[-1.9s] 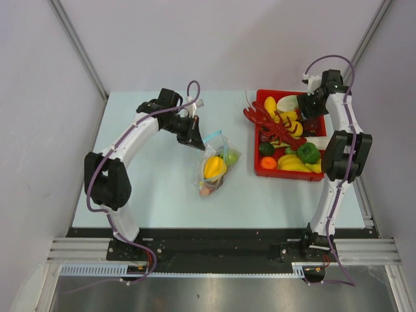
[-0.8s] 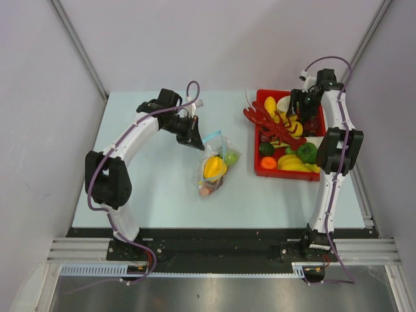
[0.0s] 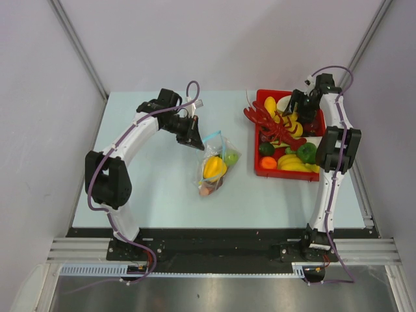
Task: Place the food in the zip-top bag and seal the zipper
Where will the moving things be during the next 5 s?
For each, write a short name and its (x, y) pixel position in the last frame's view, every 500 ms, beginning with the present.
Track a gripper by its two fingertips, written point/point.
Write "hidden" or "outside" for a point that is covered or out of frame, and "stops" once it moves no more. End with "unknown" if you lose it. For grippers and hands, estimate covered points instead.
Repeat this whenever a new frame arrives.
clear zip-top bag with blue zipper: (215, 164) (215, 165) (216, 166) (214, 164) (213, 162) (208, 162) (206, 164) (206, 165) (206, 163) (206, 162) (210, 163)
oblong yellow toy fruit: (287, 117) (288, 115) (291, 100) (238, 111) (223, 137) (213, 153) (211, 152) (211, 151) (214, 154) (215, 155) (217, 163)
right gripper: (294, 120)/(283, 114) (295, 119)/(287, 113) (297, 106)/(291, 98) (247, 117)/(242, 110) (232, 142)/(226, 131) (221, 158)/(213, 146) (219, 156)/(208, 145) (216, 153)/(206, 143) (221, 155)/(209, 141) (222, 154)/(222, 146) (221, 157)/(223, 155)

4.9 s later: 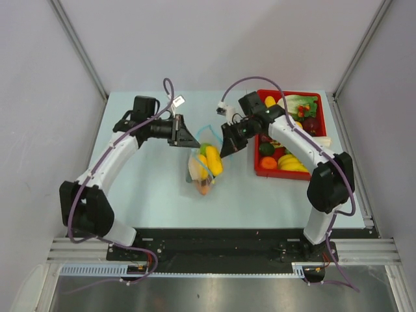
clear zip-top bag with blue zipper: (206, 161) (225, 168) (224, 169) (221, 169) (217, 169) (214, 171) stops
oblong yellow toy fruit: (213, 160) (228, 173) (226, 172) (223, 170) (220, 169) (217, 175) (214, 179) stops
left gripper: (199, 148)/(200, 146) (193, 175)/(192, 150) (198, 178)/(197, 159) (202, 178)/(203, 168) (206, 179)/(208, 176) (203, 182)/(204, 179) (200, 184)/(201, 181) stops
right gripper: (220, 157)/(223, 155) (223, 156)/(225, 155) (223, 152)/(225, 151) (223, 147)/(225, 147) (224, 143)/(227, 142) (243, 141)/(250, 140) (259, 143)/(270, 142) (262, 153)/(273, 152) stops

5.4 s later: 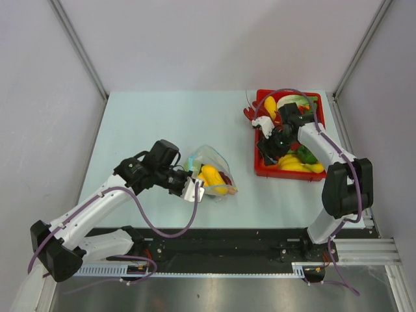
oblong yellow toy fruit: (214, 179) (214, 179) (214, 179) (214, 179) (213, 179) (212, 182) (211, 184) (209, 183) (210, 178) (213, 170) (215, 169)
toy orange: (270, 163) (271, 163) (272, 163) (251, 153) (216, 143) (207, 160) (204, 166) (204, 162) (206, 157) (201, 159) (195, 169)
left gripper: (200, 185)/(201, 182) (200, 185)/(201, 182) (199, 184)/(200, 182) (199, 183)/(200, 181) (199, 181)/(200, 179) (197, 180)/(198, 177) (197, 178)/(197, 175) (197, 171)/(197, 168) (195, 161)/(194, 159) (195, 164)/(194, 162) (197, 172)/(195, 169)
right gripper: (266, 164)/(277, 161) (265, 167)/(277, 161) (265, 166)/(277, 159) (246, 159)/(257, 149) (215, 152)/(225, 138) (206, 168)/(215, 157) (207, 171)/(219, 166) (221, 164)/(239, 169) (225, 187)/(241, 191) (225, 167)/(229, 170) (228, 156)/(230, 158)

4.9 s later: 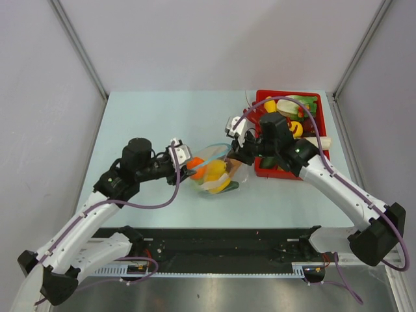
clear zip-top bag with blue zipper: (218, 171) (215, 172) (216, 174) (215, 175) (214, 177) (214, 180) (214, 181) (214, 179) (210, 180) stops
oblong yellow toy fruit: (216, 168) (214, 171) (212, 172) (213, 174) (211, 172) (210, 175) (210, 177) (210, 176) stops
toy orange: (196, 168) (194, 172) (192, 174) (194, 177) (193, 176) (194, 183) stops
left gripper: (194, 172)/(194, 170) (202, 173)/(199, 168) (191, 173)/(191, 168) (193, 174)/(194, 171) (191, 173)/(191, 170) (189, 175)/(189, 172) (189, 176)/(189, 174) (193, 174)/(193, 170) (222, 160)/(220, 148) (222, 166)/(220, 161) (221, 165)/(222, 152)
right gripper: (228, 155)/(230, 157) (228, 157)/(230, 159) (228, 158)/(230, 160) (226, 159)/(228, 161) (226, 160)/(228, 164) (232, 162)/(247, 174) (230, 166)/(246, 172) (227, 161)/(229, 162) stops

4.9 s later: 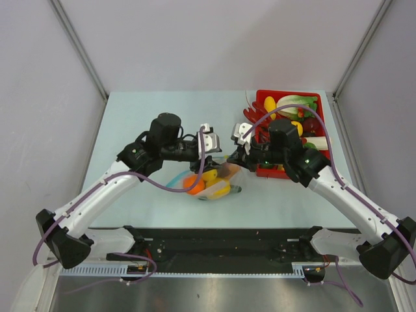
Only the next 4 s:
oblong yellow toy fruit: (209, 174) (209, 174) (210, 174) (213, 170) (212, 170) (206, 174) (205, 173) (208, 164) (210, 161)
toy orange: (193, 185) (193, 184) (194, 185) (198, 180) (195, 177) (189, 181) (186, 179) (189, 168) (191, 164)
left gripper: (220, 166)/(221, 151) (227, 161)/(227, 157) (221, 162)/(221, 159) (196, 169)/(195, 166) (175, 172)/(174, 170) (166, 177)/(165, 175) (166, 167)/(167, 162) (169, 158)/(178, 142) (166, 128)/(176, 115)
right gripper: (227, 160)/(229, 162) (228, 159)/(229, 161) (228, 160)/(229, 162) (236, 153)/(238, 155) (239, 151)/(241, 153) (235, 156)/(237, 158) (230, 153)/(233, 157) (228, 141)/(234, 156) (244, 110)/(252, 124)

